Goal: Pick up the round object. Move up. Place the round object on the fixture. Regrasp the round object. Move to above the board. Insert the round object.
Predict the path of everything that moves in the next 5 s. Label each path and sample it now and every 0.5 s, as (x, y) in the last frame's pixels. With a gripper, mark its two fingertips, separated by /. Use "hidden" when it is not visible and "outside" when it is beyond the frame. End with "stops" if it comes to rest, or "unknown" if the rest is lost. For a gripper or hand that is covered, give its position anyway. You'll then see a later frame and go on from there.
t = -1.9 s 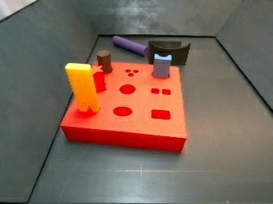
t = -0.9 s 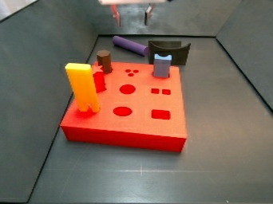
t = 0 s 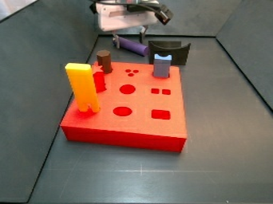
purple cylinder: (131, 46) (129, 46) (128, 47) (128, 46) (128, 41) (128, 33) (129, 22) (129, 8) (131, 1) (135, 3) (143, 8)
gripper: (141, 43)/(120, 48) (137, 47)/(118, 51) (132, 49)/(123, 51) (131, 47)/(123, 49) (131, 45)/(122, 47) (131, 35)/(122, 37) (132, 25)/(122, 27) (132, 11)/(122, 13) outside (141, 7)/(128, 8) (152, 13)/(139, 13)

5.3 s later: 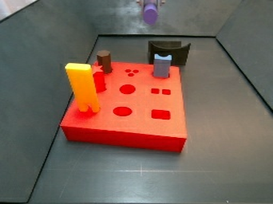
purple cylinder: (150, 10) (159, 6) (168, 2) (172, 6) (173, 15) (172, 32) (172, 38) (171, 41) stops
gripper: (159, 15)/(145, 15) (169, 7)/(156, 8) (178, 5)/(164, 6) (181, 5)/(167, 6) (178, 21)/(165, 21) (176, 42)/(165, 42) (183, 49)/(158, 49) (187, 33)/(161, 33) (192, 14)/(163, 13) outside outside

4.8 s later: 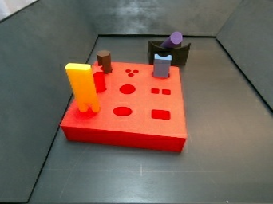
purple cylinder: (171, 41) (171, 41) (171, 41) (171, 41) (171, 41) (171, 41) (171, 41) (171, 41) (170, 42) (173, 23) (174, 4)
gripper: outside outside outside outside outside outside (193, 9)/(163, 8) (189, 31)/(161, 32) (179, 43)/(167, 44) (181, 22)/(169, 23) outside

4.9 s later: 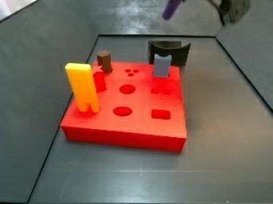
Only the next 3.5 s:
purple cylinder: (174, 4) hidden hidden hidden hidden (129, 6) (129, 18) (128, 30)
gripper: outside outside outside outside outside outside outside (142, 11)/(120, 10)

